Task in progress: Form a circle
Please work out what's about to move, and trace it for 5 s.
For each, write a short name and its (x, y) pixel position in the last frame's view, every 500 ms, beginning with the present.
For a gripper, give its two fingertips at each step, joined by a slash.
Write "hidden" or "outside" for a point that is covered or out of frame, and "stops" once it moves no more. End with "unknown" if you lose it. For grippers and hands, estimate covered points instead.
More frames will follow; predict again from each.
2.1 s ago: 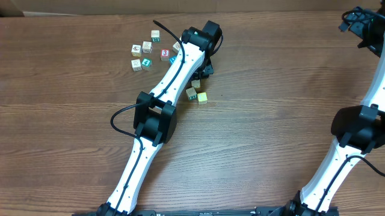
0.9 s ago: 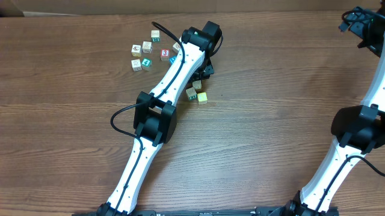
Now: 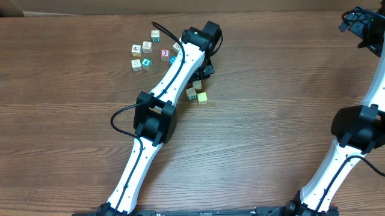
robot's left gripper: (192, 81)/(199, 79) (189, 82)/(203, 78) (181, 42)/(196, 36) (158, 47)/(171, 41) (159, 55)/(172, 52) (158, 56)/(172, 53) (158, 55)/(172, 53) (159, 54)/(170, 52) (159, 54)/(169, 52) (159, 45)/(168, 44) (159, 40)/(171, 38)

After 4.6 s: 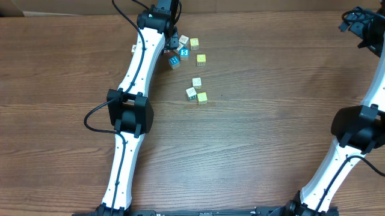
block with red face: (166, 49) (167, 48) (167, 49) hidden hidden hidden (213, 76) (210, 83) (208, 88) stops
robot's left gripper: (157, 46)/(170, 44) (159, 39)/(171, 38) (159, 44)/(171, 42) (161, 48)/(167, 47) (162, 38)/(166, 37) (199, 46)/(204, 47) (213, 74)/(218, 76) (211, 81)/(215, 84) (208, 83)/(213, 87) (205, 82)/(214, 88) (207, 77)/(216, 84)

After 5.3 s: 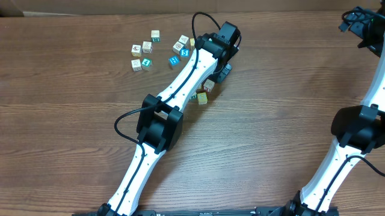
robot's left gripper: (211, 71)/(217, 76) (221, 77)/(221, 77) (218, 75)/(218, 75) (214, 80)/(214, 80) (213, 82)/(213, 82) (211, 84)/(212, 84) (215, 79)/(215, 79) (206, 72)/(207, 72) (197, 70)/(197, 70) (196, 72)/(196, 72) (196, 73)/(196, 73)

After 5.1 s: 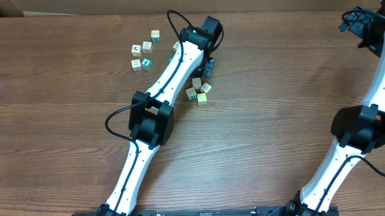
robot's left gripper: (197, 74)/(197, 74) (197, 75)/(197, 75) (196, 77)/(196, 77) (196, 79)/(196, 79) (195, 76)/(198, 76) (191, 74)/(192, 74) (186, 87)/(195, 88) (187, 90)/(198, 90) (186, 93)/(196, 93) (187, 96)/(195, 96) (187, 96)/(194, 96)

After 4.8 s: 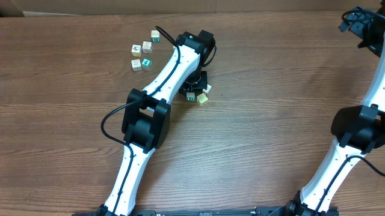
robot's left gripper: (187, 96)/(194, 96) (187, 96)/(193, 96) (187, 95)/(193, 95) (186, 95)/(194, 95) (184, 95)/(195, 96) (185, 94)/(195, 93) (185, 81)/(195, 80) (136, 69)/(149, 65) (113, 72)/(141, 62) stops
robot's right gripper: (344, 29)/(371, 47) (344, 29)/(371, 47) (344, 29)/(371, 47) (344, 29)/(371, 47) (344, 29)/(371, 47) (344, 29)/(371, 47) (344, 29)/(371, 47) (344, 29)/(371, 47) (327, 21)/(349, 40) (251, 48)/(266, 51) (229, 83)/(248, 82)

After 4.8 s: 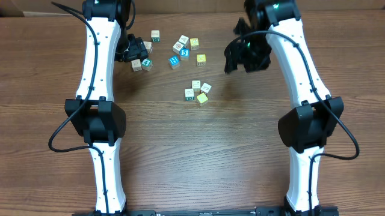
robot's right gripper: (228, 71)/(246, 71) (210, 90)/(228, 85) (201, 90)/(212, 82) (199, 103)/(211, 97) (197, 105)/(208, 100) (199, 103)/(208, 100) (199, 103)/(209, 100) (200, 102)/(207, 100) stops

